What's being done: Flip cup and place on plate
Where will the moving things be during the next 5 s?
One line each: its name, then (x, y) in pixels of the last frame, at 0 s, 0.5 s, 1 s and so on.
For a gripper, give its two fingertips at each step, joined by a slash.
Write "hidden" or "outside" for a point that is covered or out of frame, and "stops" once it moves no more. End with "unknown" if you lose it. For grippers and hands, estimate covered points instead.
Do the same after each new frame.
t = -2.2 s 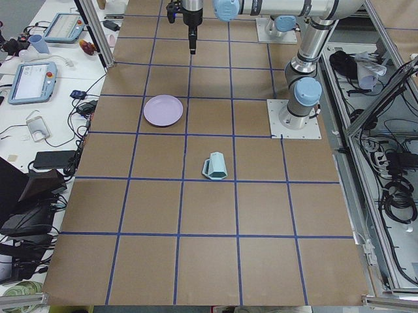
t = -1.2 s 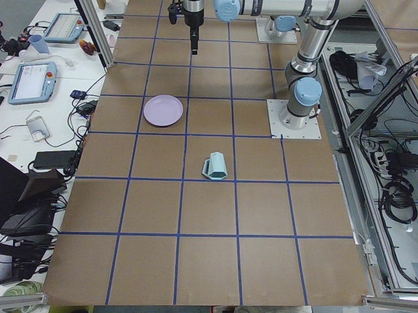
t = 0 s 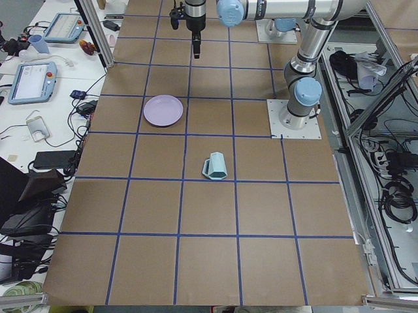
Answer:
black robot gripper: (197, 59)/(197, 55) (194, 81)/(194, 77) (200, 110)/(200, 106) (207, 139)/(207, 134) (212, 159)/(212, 156) (213, 162)/(213, 162) (214, 165)/(214, 168) stops

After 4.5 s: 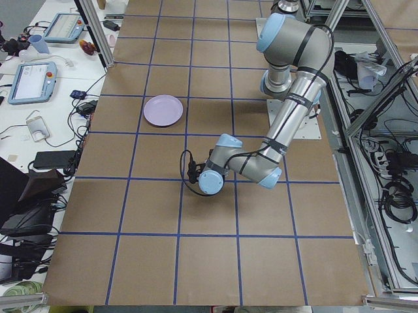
pale teal faceted cup: hidden hidden hidden (205, 161) (191, 148) (176, 128) (161, 108) (157, 101) (159, 101) stops
black robot gripper: (214, 166)/(214, 170) (214, 163)/(214, 167) (213, 161)/(213, 164) (205, 156)/(205, 156) (189, 148)/(189, 144) (176, 125)/(176, 122) (162, 102)/(162, 99) (159, 94)/(159, 92) (161, 95)/(161, 92) stops

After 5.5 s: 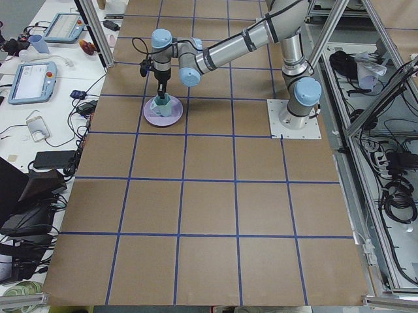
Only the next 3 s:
black robot gripper: (162, 100)/(162, 97) (166, 90)/(166, 87) (171, 79)/(171, 76) (175, 70)/(175, 66) (181, 67)/(181, 63) (188, 64)/(188, 60) (193, 61)/(193, 57)

